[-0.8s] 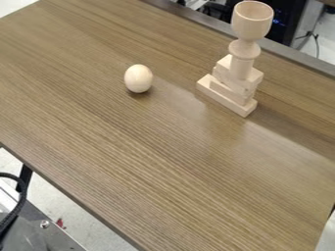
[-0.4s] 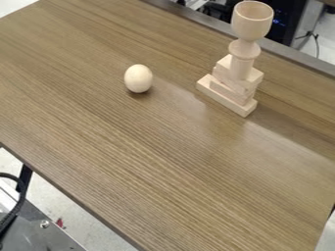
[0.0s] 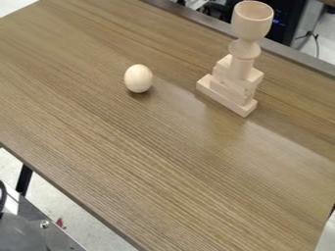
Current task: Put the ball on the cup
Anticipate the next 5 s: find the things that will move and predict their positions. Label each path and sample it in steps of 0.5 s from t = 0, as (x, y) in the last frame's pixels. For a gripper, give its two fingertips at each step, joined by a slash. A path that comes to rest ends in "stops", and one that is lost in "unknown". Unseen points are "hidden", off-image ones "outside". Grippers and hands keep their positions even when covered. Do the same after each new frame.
wooden ball: (138, 79) (138, 79) (138, 79) (138, 79) (138, 79) (138, 79) (143, 79) (151, 72) (161, 23) hidden hidden
black robot gripper: outside outside outside (113, 53)/(153, 45) (120, 66)/(160, 66) (124, 72)/(164, 72) (126, 86)/(165, 87) (134, 87)/(169, 87) (145, 34)/(179, 31) outside outside

